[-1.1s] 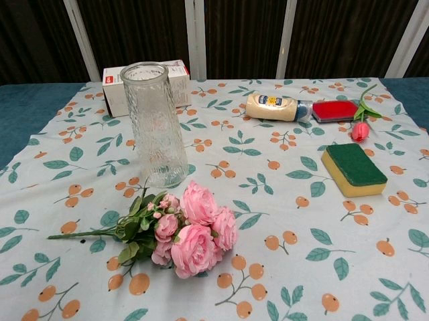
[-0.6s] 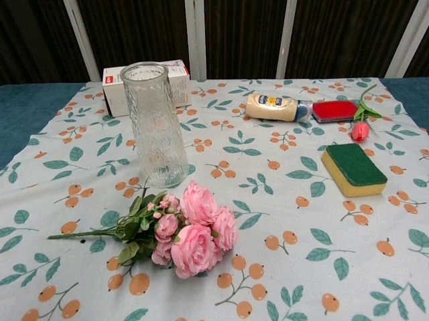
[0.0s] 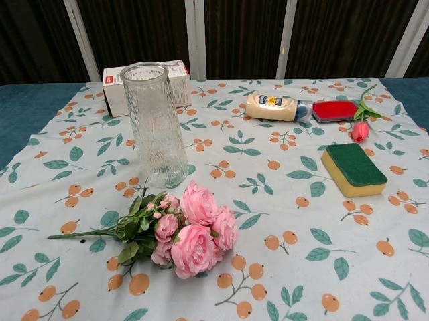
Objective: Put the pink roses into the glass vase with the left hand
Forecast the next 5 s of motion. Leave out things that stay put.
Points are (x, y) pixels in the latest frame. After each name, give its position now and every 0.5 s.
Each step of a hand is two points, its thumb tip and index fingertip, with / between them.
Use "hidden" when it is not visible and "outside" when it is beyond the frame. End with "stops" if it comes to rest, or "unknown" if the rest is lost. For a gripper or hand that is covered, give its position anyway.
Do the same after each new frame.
pink rose bouquet: (173, 231) (173, 231) (173, 231) (173, 232) (173, 235) (168, 235) (180, 197) (180, 90) (158, 11) (150, 17) (162, 15)
left robot hand: outside (72, 249)/(117, 153) (143, 272)/(183, 177) (164, 265)/(197, 183) (171, 260)/(202, 195) (167, 254)/(191, 202) (179, 215)/(204, 153) outside outside outside outside

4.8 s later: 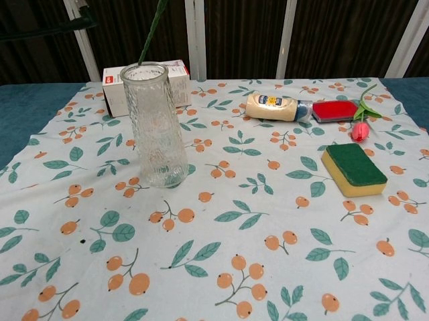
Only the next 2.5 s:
pink rose bouquet: (157, 17) (170, 13) (177, 9) (175, 11) (176, 13) (179, 25)

